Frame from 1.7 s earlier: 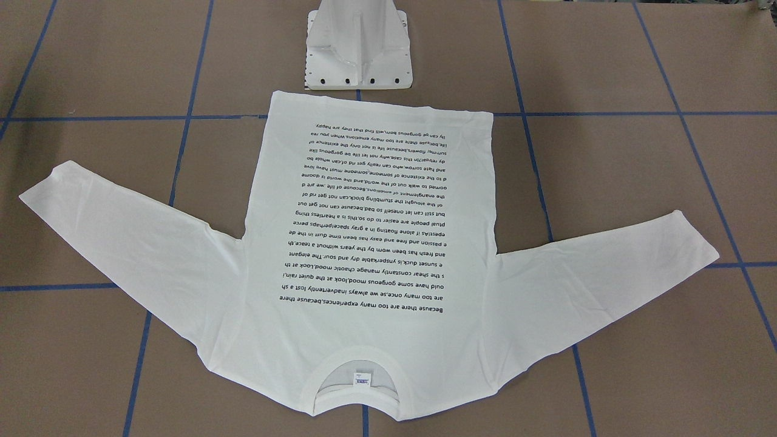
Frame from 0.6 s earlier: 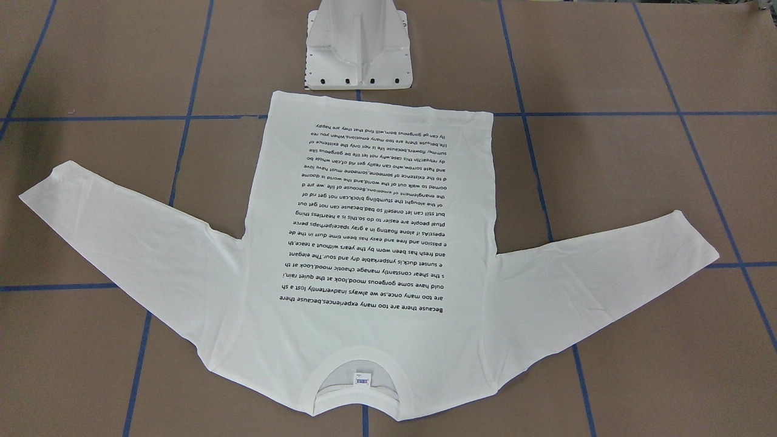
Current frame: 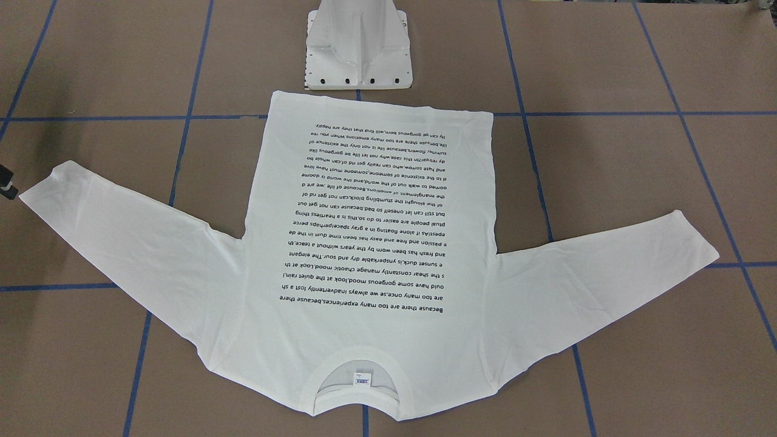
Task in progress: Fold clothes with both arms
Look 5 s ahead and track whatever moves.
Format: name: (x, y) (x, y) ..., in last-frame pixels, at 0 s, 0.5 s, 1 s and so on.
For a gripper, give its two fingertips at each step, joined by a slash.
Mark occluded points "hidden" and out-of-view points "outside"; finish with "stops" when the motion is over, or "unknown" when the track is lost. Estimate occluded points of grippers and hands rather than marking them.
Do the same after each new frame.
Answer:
white long-sleeve shirt with black text: (369, 259) (369, 259) (369, 259) (369, 259) (369, 259) (370, 259) (378, 261) (385, 264) (392, 265) (398, 265) (404, 265)
robot's right gripper: (12, 196)/outside (57, 187)/(21, 182) (66, 178)/(35, 174) (67, 175)/(40, 171) (65, 175)/(51, 173) (69, 174)/(69, 174) (118, 208)/(118, 208) (224, 244)/(224, 244) (354, 271)/(353, 272) (440, 242)/(439, 242) (464, 222)/(463, 222)

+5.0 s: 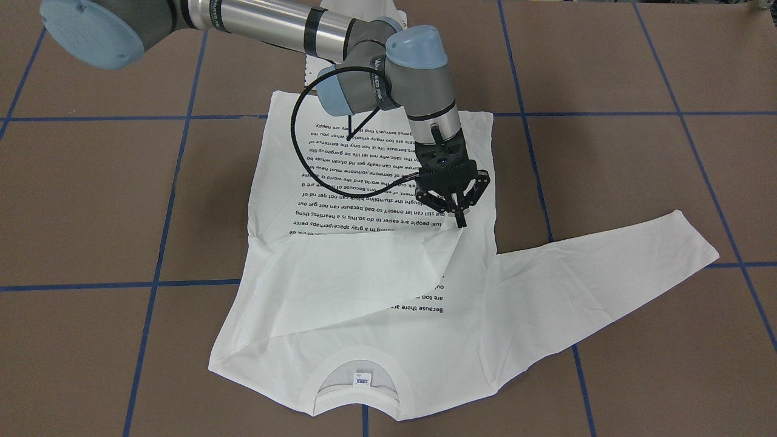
robot's left gripper: outside outside outside outside outside outside outside outside outside outside outside/(761, 205)
robot's right gripper: (463, 223)/(463, 223) (469, 212)/(467, 212) (479, 205)/(448, 211) (453, 225)/(408, 229) (453, 240)/(410, 243) (476, 243)/(433, 246) (499, 234)/(456, 239) (534, 215)/(489, 222) (543, 218)/(494, 219) (473, 260)/(422, 255) (329, 296)/(273, 293)

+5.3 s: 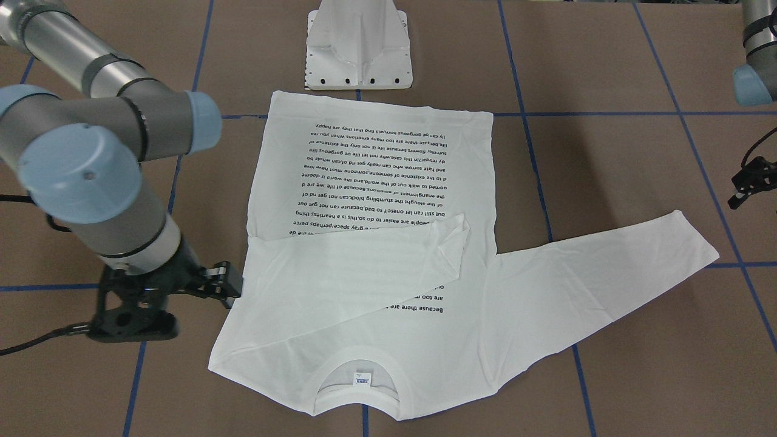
robot's left gripper: outside/(734, 207) (737, 216)/(701, 208) (715, 215)/(681, 207) (702, 215)/(671, 207) (694, 217)/(665, 209) (693, 219)/(667, 212) (692, 219)/(667, 213) (688, 218)/(668, 214) (680, 217)/(674, 216) (675, 217)/(674, 216) (644, 216)/(644, 216)
robot's right gripper: (231, 302)/(171, 305) (89, 291)/(26, 301) (74, 286)/(11, 296) stops

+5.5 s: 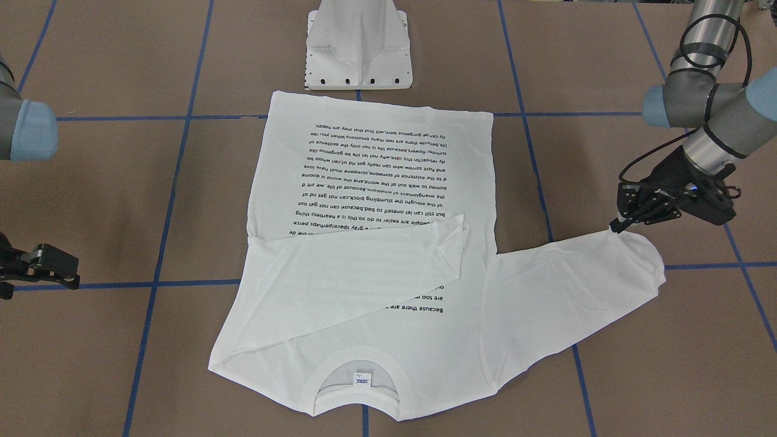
white long-sleeve shirt with black text: (398, 266) (383, 263) (368, 260) stops
robot's left gripper: (539, 240)/(538, 240) (397, 242)/(396, 242) (311, 221)/(310, 220) (280, 195)/(279, 195) (282, 189)/(274, 183) (313, 188)/(278, 161) (378, 181)/(339, 156) (459, 167)/(421, 144) (514, 147)/(476, 131) (513, 132)/(476, 121) (502, 124)/(468, 116)
robot's right gripper: (76, 283)/(15, 292) (76, 283)/(15, 292) (76, 282)/(15, 292) (76, 282)/(15, 291) (76, 282)/(14, 291) (83, 278)/(23, 286) (139, 235)/(84, 240) (206, 168)/(158, 166) (249, 116)/(208, 112) (267, 94)/(229, 89) (268, 93)/(229, 88)

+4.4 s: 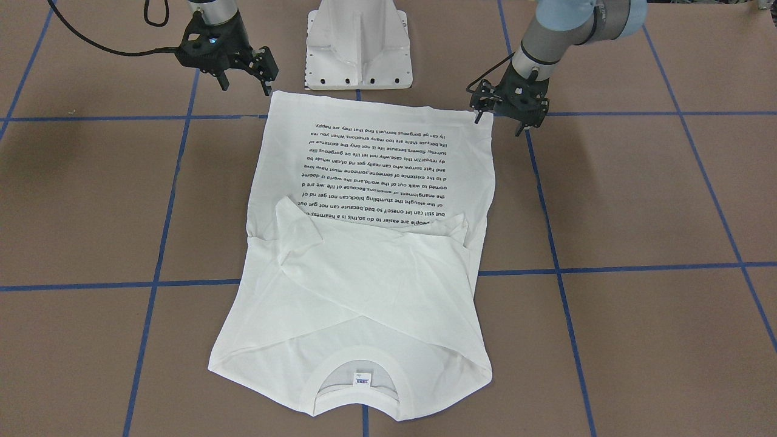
robot's left gripper: (515, 135)/(479, 123) (503, 124)/(468, 116) (499, 121)/(466, 114) (491, 120)/(471, 116) (483, 118)/(477, 117) (478, 114)/(476, 113) (475, 110)/(474, 110) stops
robot's right gripper: (267, 95)/(228, 90) (268, 93)/(229, 88) (268, 93)/(229, 88) (268, 93)/(230, 88) (269, 92)/(230, 88) (272, 91)/(234, 86) (276, 92)/(243, 84) (285, 95)/(254, 87) (290, 98)/(260, 90) (289, 101)/(260, 93) (297, 100)/(271, 94)

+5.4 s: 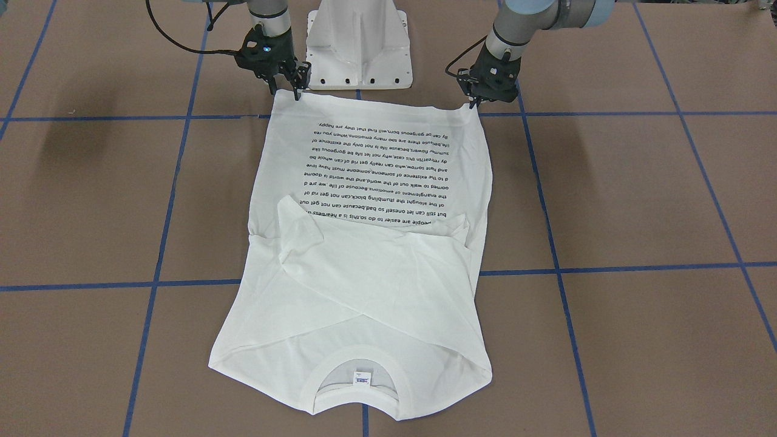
white long-sleeve shirt with black text: (364, 257) (364, 257) (364, 257) (364, 256) (363, 251) (362, 246) (363, 213) (364, 185) (367, 201) (369, 226) (370, 249)
robot's left gripper: (474, 108)/(472, 107) (473, 107)/(472, 106) (472, 106)/(471, 106) (473, 106)/(471, 106) (472, 105)/(471, 105) (467, 86)/(466, 85) (465, 37)/(463, 37) (465, 27)/(463, 27) (478, 84)/(476, 83) (489, 133)/(487, 132) (487, 188)/(485, 188)
robot's right gripper: (298, 100)/(274, 94) (294, 99)/(278, 95) (294, 100)/(275, 95) (294, 100)/(276, 95) (288, 98)/(285, 98) (268, 88)/(267, 87) (250, 45)/(248, 45) (242, 27)/(240, 27) (238, 70)/(236, 70) (232, 140)/(230, 139) (235, 219)/(233, 219)

